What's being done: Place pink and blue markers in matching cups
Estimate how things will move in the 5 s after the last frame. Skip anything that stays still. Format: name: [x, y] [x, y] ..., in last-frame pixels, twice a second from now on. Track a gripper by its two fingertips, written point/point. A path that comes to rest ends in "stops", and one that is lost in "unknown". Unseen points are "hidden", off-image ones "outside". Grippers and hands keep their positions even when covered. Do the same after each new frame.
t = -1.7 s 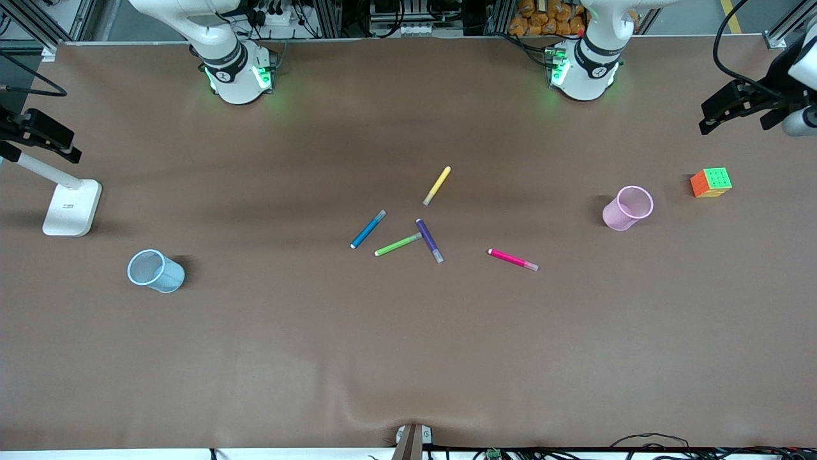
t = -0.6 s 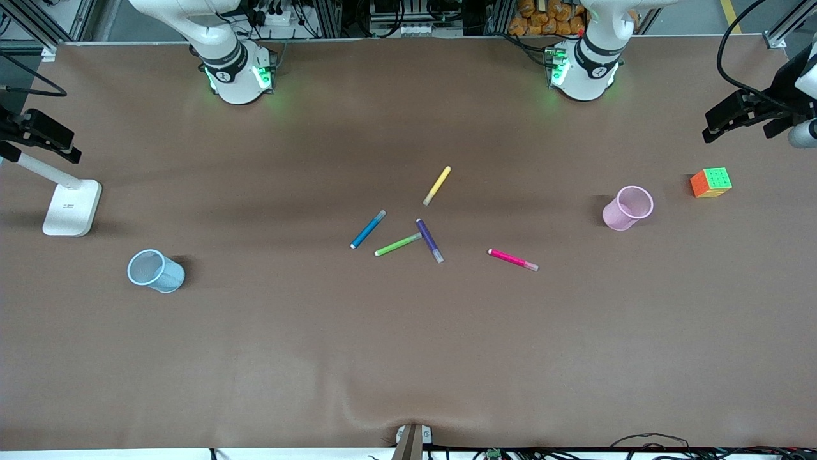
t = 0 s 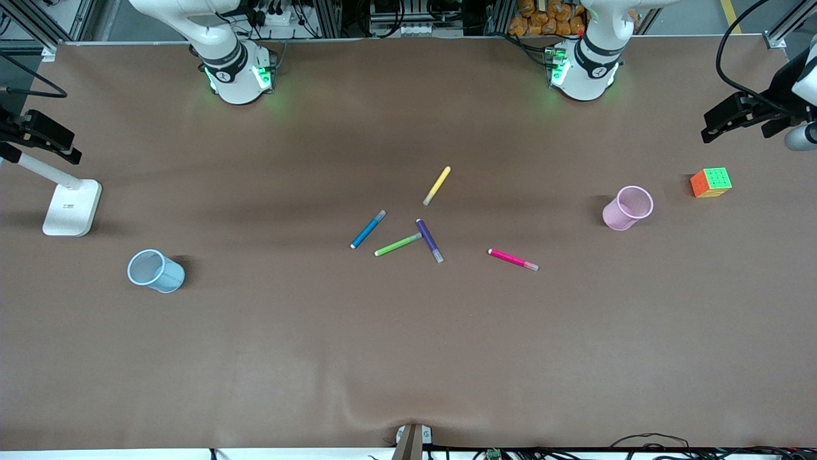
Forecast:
robot's left gripper: [707, 142]/[763, 136] [697, 144]/[751, 139] [686, 151]/[738, 146] [674, 166]/[724, 161] [660, 171]/[707, 163] [642, 184]/[685, 177] [626, 200]/[665, 190] [592, 218]/[625, 202] [571, 237]/[597, 215] [549, 253]/[568, 228] [535, 265]/[551, 238]
robot's right gripper: [21, 158]/[77, 159] [21, 158]/[77, 159] [21, 158]/[77, 160] [21, 159]/[76, 160] [21, 160]/[77, 161] [20, 160]/[75, 162] [20, 160]/[75, 162] [33, 173]/[86, 175] [58, 199]/[109, 202] [73, 199]/[122, 202] [137, 204]/[182, 212]

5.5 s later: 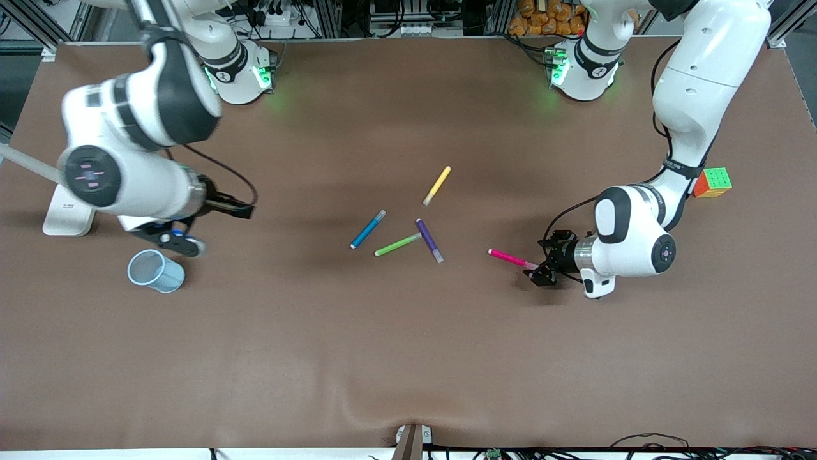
pink marker: [513, 259] [513, 259] [513, 260] [530, 258] [566, 242] [604, 217] [629, 198] [638, 192] [641, 192] stops
robot's left gripper: [527, 272]/[540, 245] [520, 276]/[530, 253] [520, 268]/[523, 262] [534, 271]/[536, 266] [579, 249]/[582, 243] [618, 227]/[623, 222] [646, 209]/[652, 204] [649, 205]/[655, 201] [652, 206]/[658, 201] [658, 206]/[664, 201] [663, 208]/[668, 203]
robot's right gripper: [206, 193]/[246, 208] [280, 186]/[315, 205] [339, 183]/[369, 203] [360, 188]/[385, 209] [371, 200]/[388, 214] [379, 207]/[387, 214] [378, 210]/[384, 215] [378, 211]/[383, 215] [363, 214]/[367, 218] [311, 207]/[316, 211] [225, 207]/[231, 211]

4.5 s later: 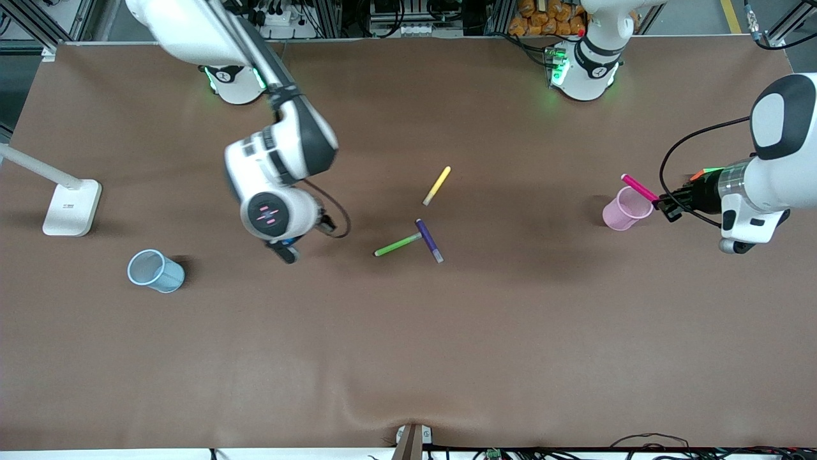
pink marker: [645, 192] [646, 192] [647, 193] [647, 197] [648, 199] [648, 202] [644, 205] [636, 209] stops
blue marker: hidden hidden [157, 245] [149, 247] [150, 249] [152, 251] [154, 254] [155, 258] [156, 262] stops
robot's left gripper: [657, 206]/[663, 201] [663, 208]/[668, 203] [658, 203]/[664, 199] [654, 205]/[659, 201] [659, 203]/[665, 199] [659, 209]/[665, 206] [654, 215]/[660, 212] [657, 223]/[683, 209] [707, 220]/[748, 206] [734, 194]/[781, 180] [734, 177]/[783, 164]
robot's right gripper: [315, 207]/[320, 212] [229, 207]/[235, 211] [174, 214]/[180, 217] [156, 217]/[161, 220] [157, 219]/[162, 222] [158, 222]/[163, 225] [159, 227]/[163, 230] [159, 232]/[164, 235] [152, 232]/[165, 241] [130, 228]/[158, 244] [102, 226]/[135, 240]

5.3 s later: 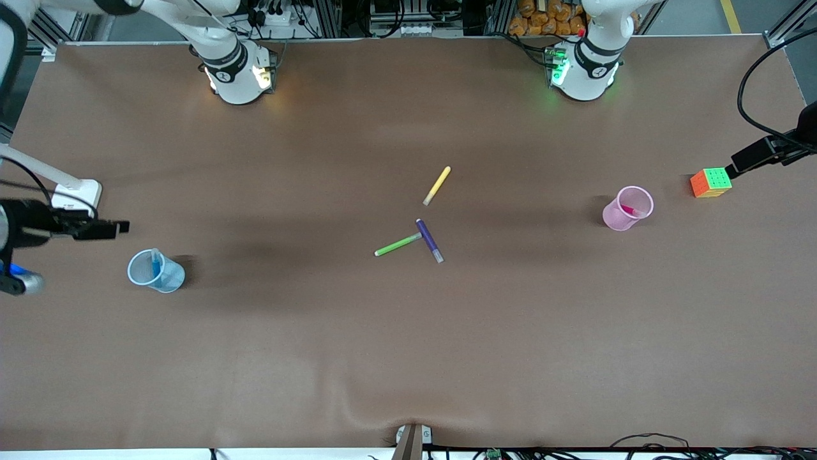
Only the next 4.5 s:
robot's left gripper: [732, 177]/[781, 163] [731, 167]/[781, 154] [729, 161]/[779, 148] [727, 161]/[777, 148] [724, 157]/[775, 144] [711, 148]/[764, 137] [720, 146]/[774, 134] [725, 145]/[779, 133] [730, 145]/[784, 132] [725, 134]/[780, 122]
robot's right gripper: [89, 215]/[126, 226] [46, 177]/[92, 183] [14, 139]/[69, 142] [4, 136]/[64, 132] [8, 133]/[67, 127] stops

